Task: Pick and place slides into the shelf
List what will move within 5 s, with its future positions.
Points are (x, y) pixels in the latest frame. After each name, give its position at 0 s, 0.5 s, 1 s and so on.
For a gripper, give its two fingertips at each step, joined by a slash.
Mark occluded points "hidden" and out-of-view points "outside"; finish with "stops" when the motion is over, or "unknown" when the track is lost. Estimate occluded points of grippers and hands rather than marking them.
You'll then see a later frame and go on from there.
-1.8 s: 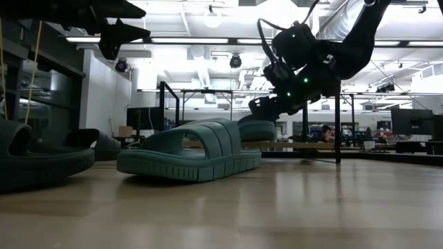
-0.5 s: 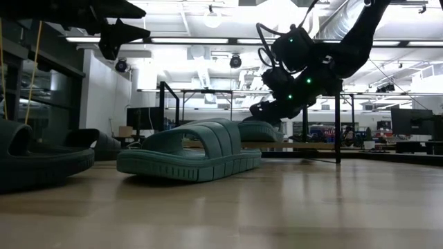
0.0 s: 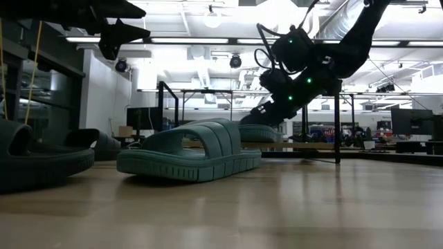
robot's right gripper: (262, 123)/(262, 123) (256, 122)/(257, 122) (256, 122)/(256, 122) (257, 124)/(257, 124) (259, 126)/(262, 123) (257, 124)/(261, 119) (258, 116)/(262, 112) (246, 102)/(249, 101) (239, 83)/(241, 90) (246, 70)/(246, 80) (237, 101)/(237, 110)

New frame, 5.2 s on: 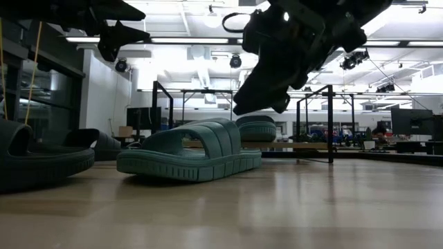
green slide sandal: (192, 152) (192, 152) (192, 152) (191, 152) (189, 153) (192, 153) (196, 152) (210, 144) (227, 135) (230, 105) (231, 70)
robot's left gripper: (149, 34)/(146, 18) (149, 34)/(146, 18) (149, 34)/(147, 18) (149, 34)/(147, 18) (149, 33)/(147, 17) (149, 33)/(147, 18) (149, 33)/(147, 18) (149, 33)/(147, 18) (149, 34)/(147, 18) (149, 34)/(147, 18) (152, 44)/(150, 27)
robot's right gripper: (237, 103)/(236, 113) (238, 109)/(237, 118) (232, 110)/(231, 119) (224, 113)/(223, 124) (219, 131)/(218, 142) (206, 131)/(206, 138) (207, 134)/(207, 135) (205, 115)/(205, 115) (212, 120)/(212, 120) (207, 91)/(207, 91) (198, 51)/(198, 51)

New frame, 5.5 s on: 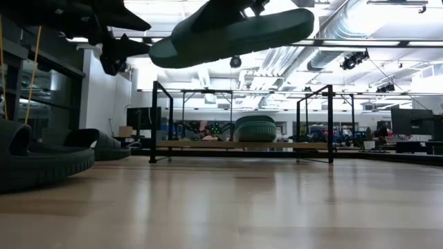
green slide sandal: (231, 35) (227, 34) (228, 35) (228, 32) (228, 32) (228, 35) (225, 37) (211, 67) (204, 83) (206, 80) (206, 77)
robot's left gripper: (154, 49)/(152, 30) (169, 54)/(167, 34) (171, 52)/(169, 33) (170, 46)/(170, 41) (170, 46)/(170, 40) (170, 45)/(170, 40) (170, 44)/(169, 40) (165, 47)/(165, 41) stops
robot's right gripper: (196, 30)/(196, 30) (194, 27)/(194, 27) (193, 26)/(193, 26) (193, 26)/(193, 26) (191, 26)/(192, 26) (192, 30)/(196, 28) (204, 21)/(207, 17) (229, 18)/(228, 11) (231, 22)/(227, 6) (224, 18)/(219, 2) (201, 37)/(197, 11)

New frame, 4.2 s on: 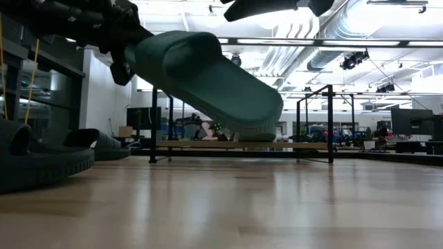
green slide sandal: (205, 82) (206, 79) (206, 77) (205, 77) (204, 78) (204, 77) (205, 75) (218, 66) (237, 53) (257, 47) (274, 67)
robot's left gripper: (164, 49)/(164, 45) (165, 48)/(165, 43) (165, 46)/(164, 42) (165, 46)/(164, 41) (165, 46)/(164, 41) (165, 46)/(165, 41) (167, 48)/(166, 44) (167, 49)/(167, 44) (169, 52)/(169, 41) (170, 50)/(169, 38) (170, 49)/(169, 36)
robot's right gripper: (227, 17)/(223, 1) (211, 30)/(207, 8) (197, 43)/(194, 17) (194, 43)/(194, 25) (191, 37)/(191, 30) (190, 34)/(191, 33) (193, 33)/(193, 33) (200, 26)/(200, 26) (216, 31)/(216, 31) (248, 28)/(248, 28) (269, 54)/(269, 54)

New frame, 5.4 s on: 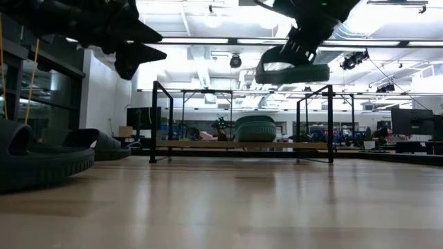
green slide sandal: (292, 67) (302, 74) (302, 76) (293, 91) (294, 101) (295, 109) (294, 116) (298, 120) (298, 123) (299, 130) (299, 131)
robot's left gripper: (166, 55)/(164, 41) (163, 62)/(161, 48) (163, 62)/(161, 48) (163, 62)/(161, 48) (163, 63)/(161, 49) (163, 62)/(161, 48) (163, 62)/(161, 48) (163, 62)/(161, 48) (163, 62)/(161, 48) (163, 62)/(161, 48) (160, 67)/(157, 53)
robot's right gripper: (290, 51)/(290, 51) (304, 58)/(304, 58) (305, 64)/(305, 64) (293, 81)/(293, 81) (296, 91)/(296, 91) (295, 109)/(295, 109) (295, 111)/(295, 111) (298, 108)/(298, 108) (297, 114)/(298, 112) (292, 116)/(298, 107) (269, 100)/(276, 95)

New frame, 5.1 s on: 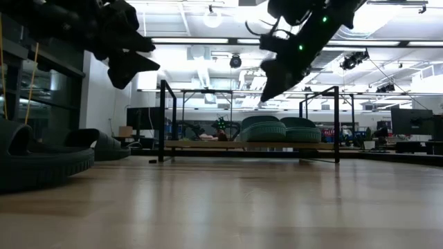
robot's left gripper: (159, 66)/(156, 50) (155, 66)/(151, 49) (146, 59)/(136, 39) (140, 70)/(131, 57) (117, 89)/(112, 91) (108, 96)/(106, 100) (99, 108)/(107, 108) (80, 127)/(91, 126) (93, 128)/(104, 126) (96, 133)/(108, 132) (96, 134)/(108, 133)
robot's right gripper: (261, 101)/(268, 98) (253, 92)/(258, 98) (241, 64)/(242, 74) (241, 61)/(241, 72) (241, 61)/(242, 72) (245, 66)/(246, 77) stops

